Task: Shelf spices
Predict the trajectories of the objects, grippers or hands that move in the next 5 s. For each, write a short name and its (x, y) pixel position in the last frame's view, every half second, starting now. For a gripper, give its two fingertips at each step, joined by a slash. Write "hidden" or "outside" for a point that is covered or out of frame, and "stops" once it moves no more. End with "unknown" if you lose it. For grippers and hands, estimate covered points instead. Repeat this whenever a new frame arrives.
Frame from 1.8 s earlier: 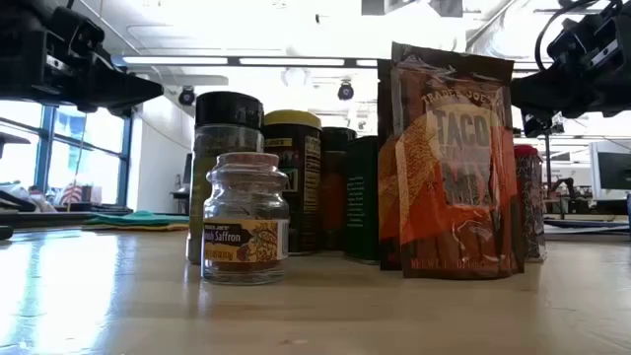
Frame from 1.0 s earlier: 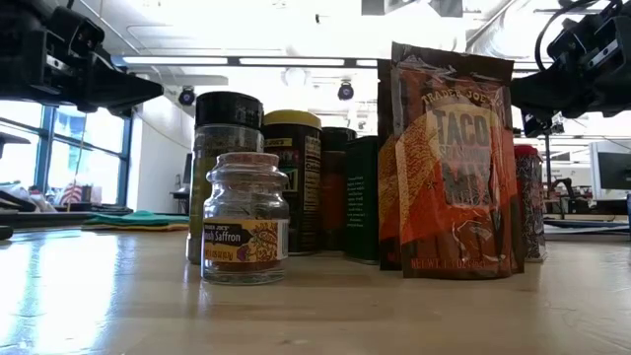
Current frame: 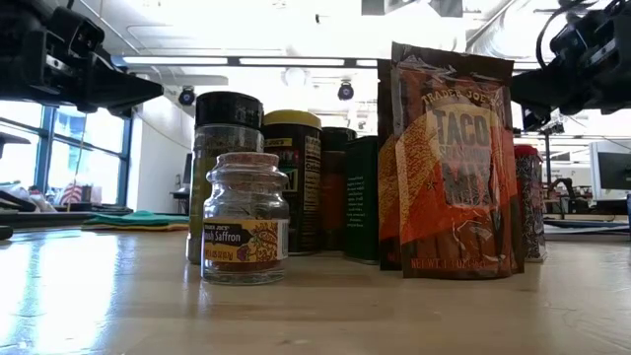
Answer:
robot's left gripper: (164, 91)/(164, 91) (164, 90)/(164, 90) (165, 81)/(165, 81) (165, 72)/(165, 71) stops
robot's right gripper: (493, 87)/(493, 87) (503, 19)/(503, 19) outside outside (442, 82)/(434, 94) (451, 155)/(435, 163) (453, 171)/(439, 171) (467, 151)/(454, 153) (480, 169)/(449, 172) (481, 193)/(456, 193) (491, 162)/(471, 165)

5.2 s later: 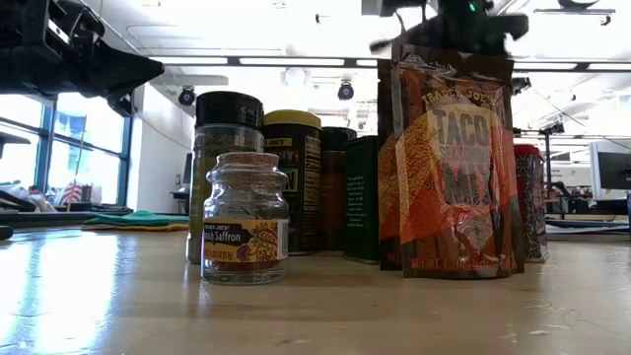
robot's right gripper: (474, 120)/(459, 125) (422, 89)/(418, 91) (417, 115)/(411, 115) (424, 120)/(417, 121) (418, 132)/(410, 132) (418, 135)/(411, 134) (419, 136)/(412, 135) (421, 136)/(417, 135) (422, 131)/(418, 129) (436, 98)/(437, 95) (445, 48)/(434, 61)

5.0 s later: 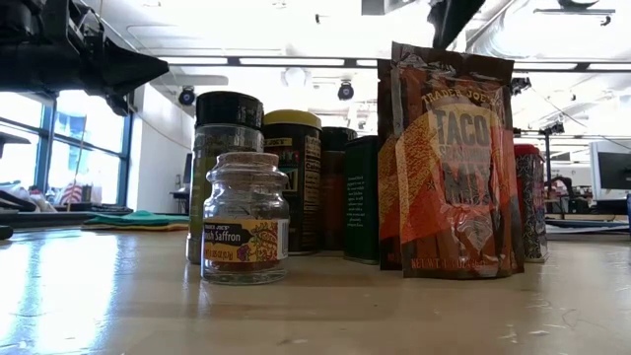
red smoked paprika tin: (517, 203) (517, 203) (515, 203) (521, 203) (537, 202) stops
robot's right gripper: (445, 48)/(434, 61) (505, 120)/(475, 135) (487, 159)/(464, 168) (508, 155)/(482, 167) (490, 137)/(473, 151) (488, 164)/(475, 173) (496, 196)/(482, 198) (483, 150)/(474, 156) (423, 74)/(419, 78) (416, 109)/(412, 113) (422, 125)/(416, 126)

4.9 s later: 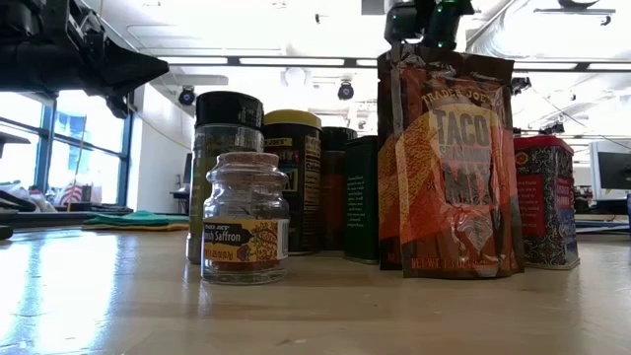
robot's right gripper: (420, 123)/(415, 125) (427, 126)/(421, 122) (423, 92)/(422, 92) (416, 104)/(416, 105) (416, 130)/(416, 130) (417, 131)/(417, 131) (425, 134)/(425, 134) (423, 133)/(423, 133) (425, 133)/(425, 133) (433, 87)/(433, 87) (520, 1)/(509, 11)

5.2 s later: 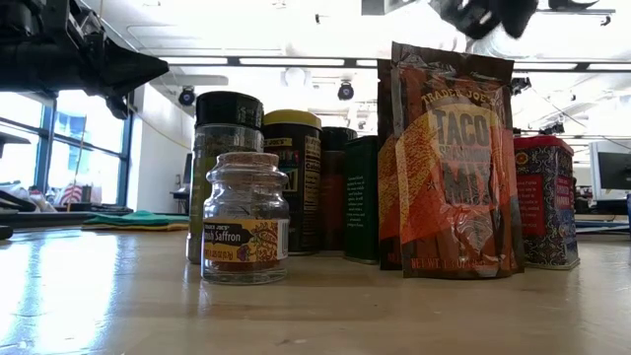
red smoked paprika tin: (540, 202) (540, 202) (535, 198) (525, 200) (536, 202) (532, 202) (530, 198) (532, 193) (566, 203) (575, 232) (575, 232)
robot's right gripper: (556, 14)/(518, 43) (578, 122)/(488, 136) (567, 146)/(480, 155) (561, 150)/(489, 158) (549, 136)/(480, 146) (555, 152)/(481, 163) (531, 159)/(483, 165) (534, 159)/(491, 165) (533, 132)/(490, 142) (573, 140)/(533, 144) (593, 142)/(581, 176)

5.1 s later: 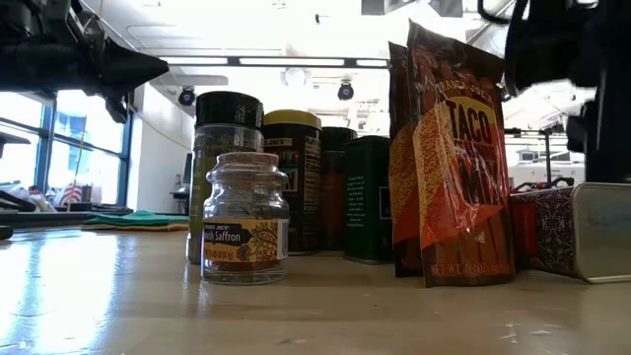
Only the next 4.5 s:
red smoked paprika tin: (575, 232) (575, 232) (576, 231) (593, 230) (611, 229) (624, 228) stops
taco seasoning pouch: (461, 161) (461, 161) (461, 160) (461, 160) (461, 160) (461, 160) (461, 160) (501, 227) (542, 277) (549, 276)
taco seasoning pouch: (441, 165) (441, 165) (441, 165) (441, 165) (441, 165) (441, 165) (441, 165) (424, 179) (411, 194) (440, 231)
green spice tin: (375, 200) (375, 200) (375, 200) (375, 200) (375, 200) (375, 200) (375, 200) (362, 200) (341, 199) (333, 199)
robot's left gripper: (170, 67)/(170, 67) (171, 67)/(171, 67) (183, 53)/(183, 53) (229, 25)/(229, 25) outside outside outside outside (601, 184)/(601, 184) (582, 204)/(582, 204)
robot's right gripper: (602, 160)/(590, 196) (581, 160)/(572, 201) outside/(567, 190) outside/(619, 205) outside outside outside outside outside outside

